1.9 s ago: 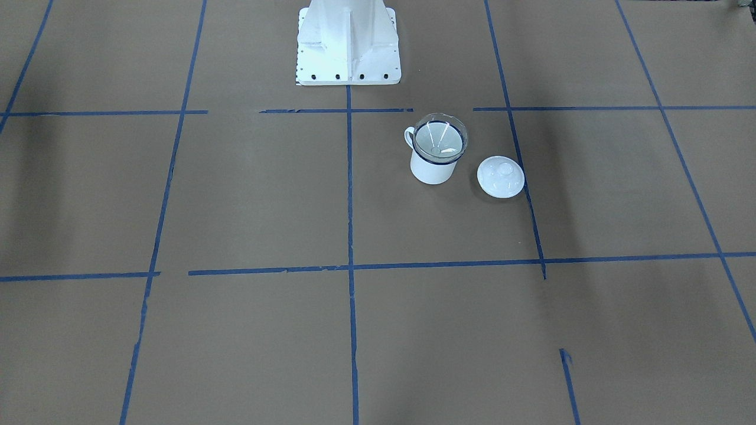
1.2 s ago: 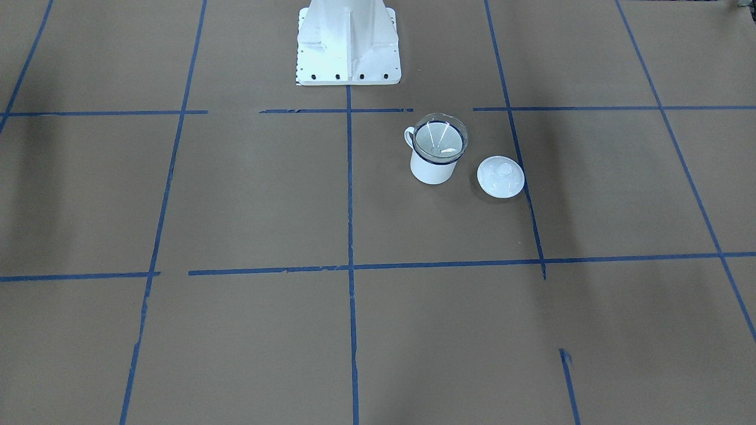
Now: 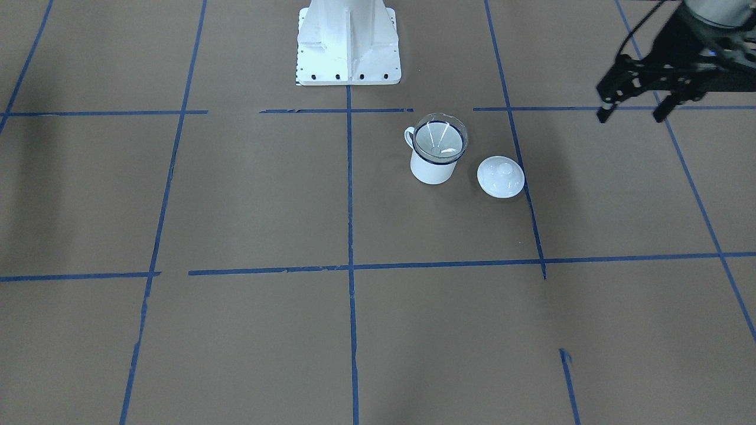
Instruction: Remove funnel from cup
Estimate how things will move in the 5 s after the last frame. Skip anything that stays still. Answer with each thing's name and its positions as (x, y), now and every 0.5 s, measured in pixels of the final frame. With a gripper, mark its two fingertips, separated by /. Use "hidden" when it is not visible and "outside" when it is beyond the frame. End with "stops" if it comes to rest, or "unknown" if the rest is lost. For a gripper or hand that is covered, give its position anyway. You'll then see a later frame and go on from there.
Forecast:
clear plastic funnel: (439, 141) (439, 141) (439, 141) (439, 141) (439, 141) (453, 137) (467, 134) (482, 130) (502, 207) (522, 285) (518, 311)
robot's left gripper: (653, 120)/(601, 120) (521, 109)/(475, 112) (468, 115)/(424, 119) (446, 130)/(405, 133) (440, 137)/(402, 140) (419, 141)/(417, 141) (418, 123)/(416, 123) (451, 130)/(449, 130) (489, 208)/(487, 209) (527, 298)/(527, 299) (521, 321)/(521, 322)

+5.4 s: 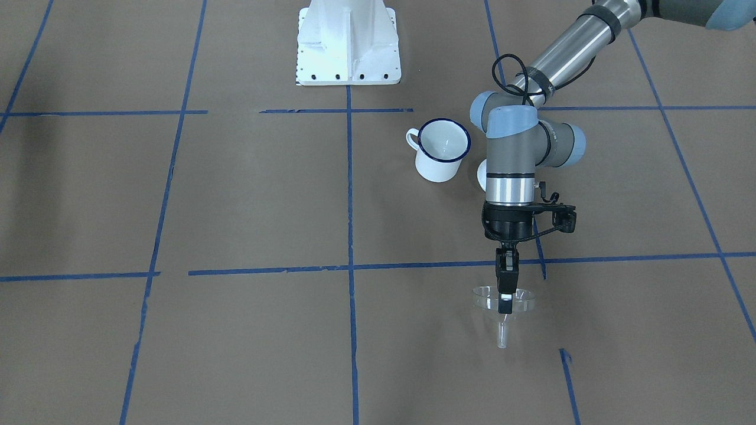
robot's left gripper: (505, 313)/(506, 314) (507, 309)/(507, 315) (506, 291)/(498, 307) (505, 262)/(485, 281) (526, 220)/(494, 236) (563, 191)/(522, 199) (533, 176)/(494, 183) (537, 169)/(500, 175) (534, 170)/(498, 175) (526, 173)/(494, 178) (521, 174)/(494, 177)

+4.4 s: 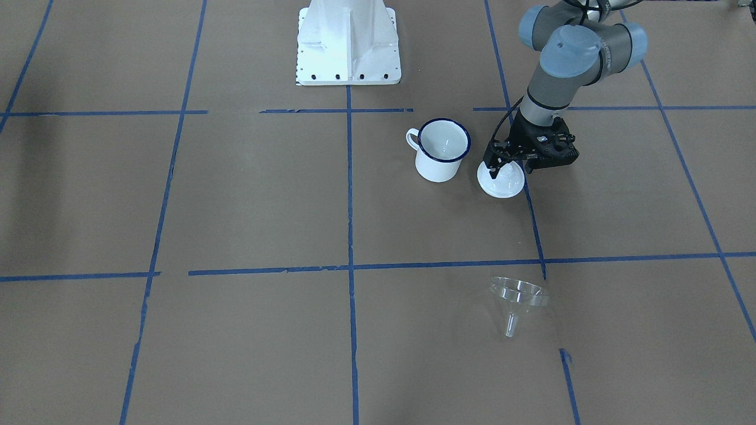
white round lid: (501, 177) (501, 177) (501, 177) (501, 177) (500, 176) (503, 169) (517, 146) (489, 135) (454, 127) (446, 127) (445, 130)
robot's left gripper: (527, 173)/(494, 177) (522, 174)/(494, 178) (519, 174)/(496, 177) (517, 173)/(495, 176) (511, 173)/(496, 174) (513, 165)/(499, 167) (533, 138)/(516, 140) (499, 119)/(483, 123) (464, 118)/(449, 122) (457, 122)/(442, 126) (456, 125)/(441, 128)

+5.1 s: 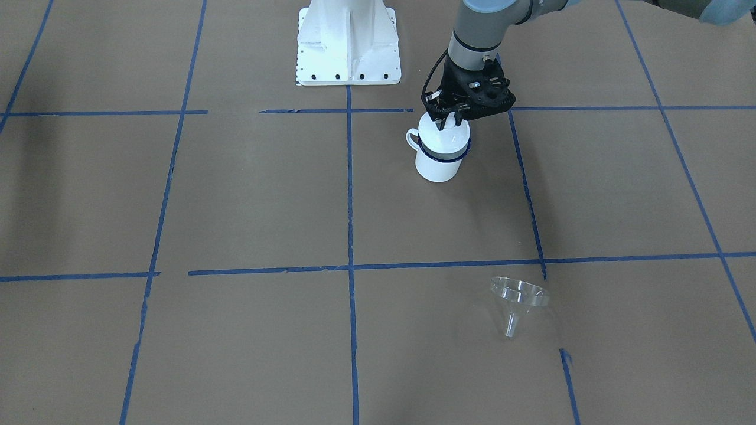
robot's left gripper: (456, 125)/(441, 129) (458, 125)/(439, 130) (469, 120)/(430, 129) (467, 126)/(428, 134) (466, 132)/(428, 140) (466, 132)/(428, 140) (466, 133)/(427, 141) (464, 135)/(426, 143) (465, 134)/(426, 141) (499, 136)/(456, 141) (598, 159)/(545, 158)

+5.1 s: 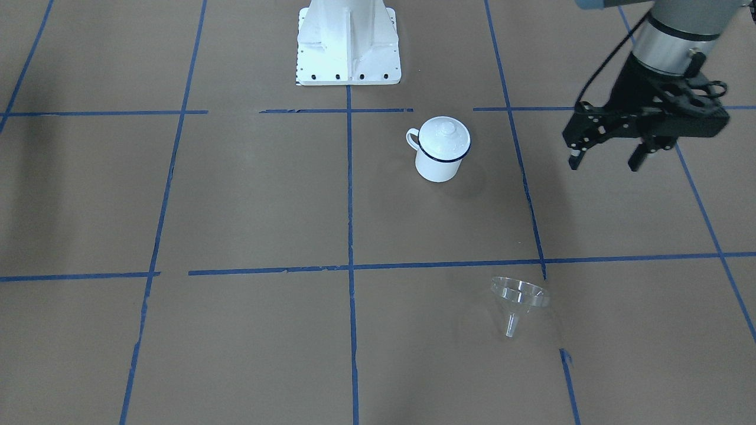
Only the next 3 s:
robot's left gripper: (629, 169)/(574, 167) outside/(717, 209) outside outside outside outside outside

